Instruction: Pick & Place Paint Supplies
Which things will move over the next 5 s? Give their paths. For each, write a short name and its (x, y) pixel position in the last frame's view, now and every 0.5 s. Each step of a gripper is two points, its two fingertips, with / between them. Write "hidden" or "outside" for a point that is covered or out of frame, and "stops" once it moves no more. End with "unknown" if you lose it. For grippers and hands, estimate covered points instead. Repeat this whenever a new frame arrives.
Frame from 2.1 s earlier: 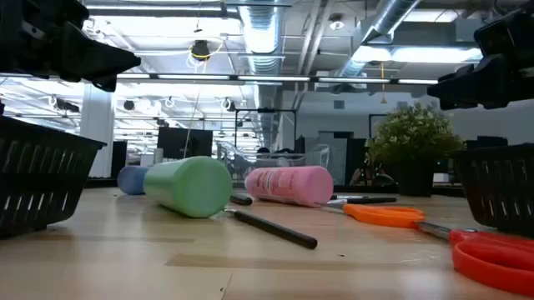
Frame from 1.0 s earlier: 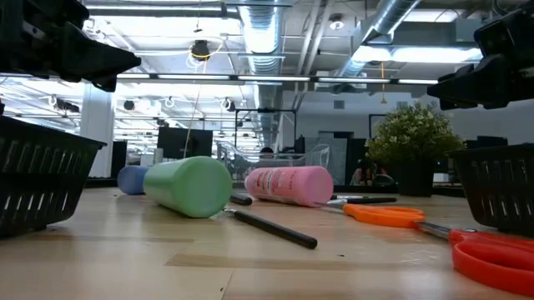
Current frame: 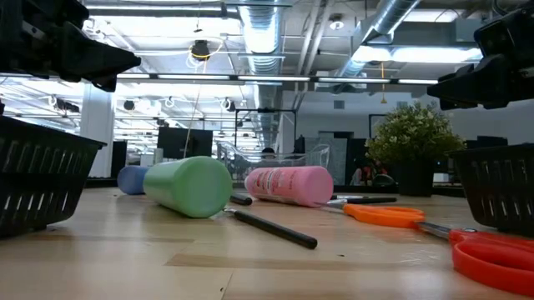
robot's left gripper: (139, 61)/(135, 58) (139, 61)/(135, 58) (139, 61)/(135, 58) (139, 61)/(135, 58) (139, 61)/(135, 58) (140, 48)/(136, 45) (140, 36)/(136, 32) (140, 32)/(137, 27) (156, 61)/(145, 45) (172, 77)/(162, 58) (175, 55)/(162, 35)
robot's right gripper: (429, 93)/(429, 93) (429, 93)/(429, 93) (429, 93)/(429, 93) (429, 93)/(429, 93) (429, 93)/(429, 93) (429, 93)/(429, 93) (428, 88)/(428, 88) (417, 86)/(417, 86) (420, 88)/(413, 97) (395, 75)/(388, 96) (313, 102)/(320, 118)

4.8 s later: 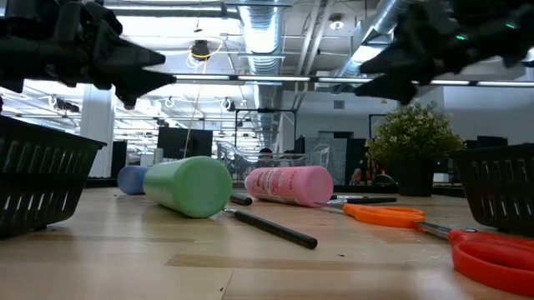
pink paint bottle: (288, 185) (288, 185) (288, 185) (286, 184) (285, 182) (263, 121) (241, 59) (243, 37) (256, 42) (256, 44) (257, 46)
black-handled paintbrush: (350, 201) (350, 201) (350, 201) (356, 201) (362, 201) stops
robot's left gripper: (175, 72)/(165, 53) (173, 52)/(157, 31) (170, 40)/(151, 16) (170, 42)/(151, 18) (171, 44)/(151, 21) (170, 43)/(152, 23) (167, 34)/(145, 12) (213, 10)/outside (255, 10)/outside (264, 2)/outside outside
robot's right gripper: (350, 75)/(349, 94) (291, 127)/(303, 136) (272, 147)/(290, 156) (274, 187)/(293, 189) (283, 196)/(290, 193) (265, 187)/(272, 184) (226, 70)/(235, 74) (239, 44)/(246, 51) (245, 53)/(251, 58) stops

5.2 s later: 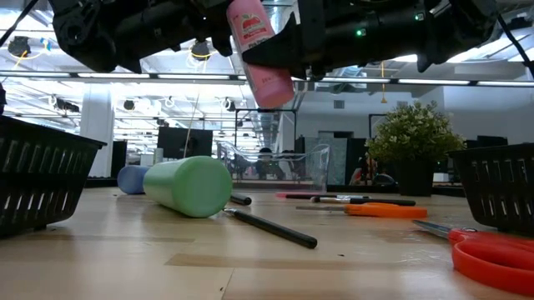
pink paint bottle: (258, 47) (254, 67) (247, 58) (253, 87) (259, 116) (245, 148) (242, 156) stops
robot's left gripper: outside (264, 16)/(260, 7) (253, 11)/(251, 5) (269, 41)/(270, 37) (266, 94)/(270, 93) (256, 122)/(261, 121) (254, 129)/(258, 128) (251, 132)/(258, 130) (251, 126)/(260, 124) (239, 113)/(247, 109) (188, 131)/(198, 128)
robot's right gripper: (243, 54)/(251, 61) (243, 60)/(254, 71) (289, 99)/(290, 105) (362, 64)/(357, 79) (374, 60)/(366, 75) (374, 61)/(366, 76) (374, 63)/(367, 78) stops

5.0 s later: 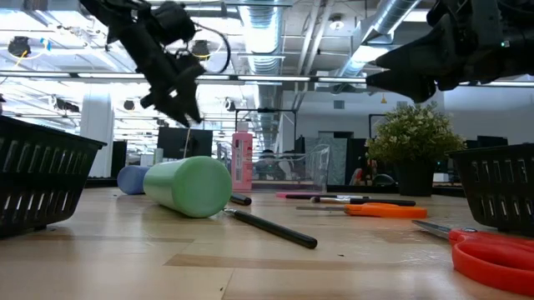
blue paint bottle: (145, 180) (145, 180) (146, 178) (153, 169) (174, 143) (198, 98) (212, 95) (218, 94) (219, 91) stops
robot's left gripper: (188, 131)/(198, 128) (165, 172)/(179, 172) (161, 195)/(175, 196) (170, 184)/(177, 184) (191, 152)/(197, 151) (217, 91)/(220, 84) (234, 90)/(235, 85) (238, 90)/(239, 85) (239, 88)/(239, 82) stops
robot's right gripper: (374, 63)/(367, 81) (375, 68)/(368, 86) (375, 69)/(368, 86) (375, 72)/(368, 89) (374, 73)/(368, 90) (319, 45)/(315, 65) (247, 39)/(247, 58) (237, 35)/(239, 54) (235, 39)/(238, 57) (234, 34)/(237, 52) (232, 38)/(235, 54)

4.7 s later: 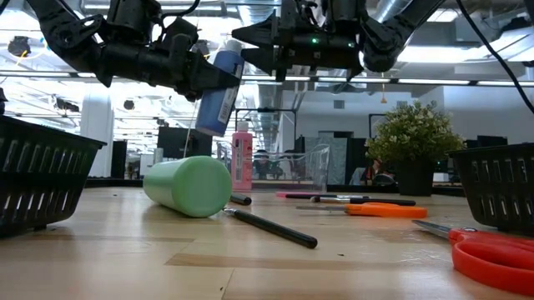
blue paint bottle: (219, 90) (220, 88) (222, 84) (220, 87) (214, 83) (239, 99) (272, 111) (296, 142) (297, 151) (297, 158) (297, 158)
robot's left gripper: (239, 86)/(240, 80) (239, 85)/(240, 80) (240, 82)/(241, 76) (239, 85)/(240, 80) (205, 73)/(203, 65) (187, 84)/(183, 73) stops
robot's right gripper: (232, 34)/(235, 52) (225, 46)/(229, 62) (210, 54)/(215, 67) (210, 48)/(213, 60) (209, 46)/(211, 59) (229, 71)/(235, 79) (261, 96)/(270, 99) (282, 124)/(291, 126) (282, 140)/(291, 141) (282, 142)/(292, 144) (280, 131)/(291, 134)

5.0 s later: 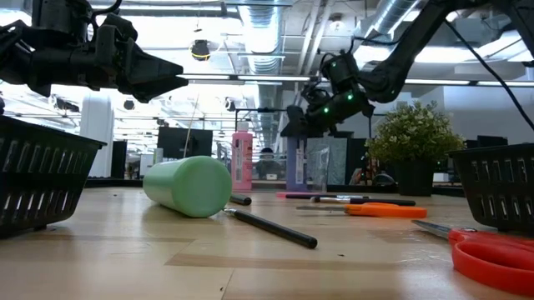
green paint bottle: (187, 186) (187, 186) (187, 186) (187, 186) (193, 186) (202, 185) (195, 172) (178, 150) (160, 128) (180, 105) (225, 80)
robot's left gripper: (188, 80)/(184, 69) (188, 84)/(183, 73) (185, 96)/(179, 83) (184, 91)/(175, 76) (184, 90)/(175, 76) (184, 90)/(175, 76) (185, 90)/(176, 77) (185, 90)/(176, 76) (185, 87)/(176, 74) (185, 60)/(172, 45) (208, 32)/(195, 9)
robot's right gripper: (280, 131)/(291, 134) (276, 93)/(285, 97) (267, 78)/(272, 99) (194, 92)/(218, 122) (173, 153)/(208, 173) (194, 172)/(223, 183) (230, 205)/(249, 201) (233, 217)/(242, 212) (209, 184)/(218, 180) (210, 109)/(219, 117) (253, 87)/(257, 95)

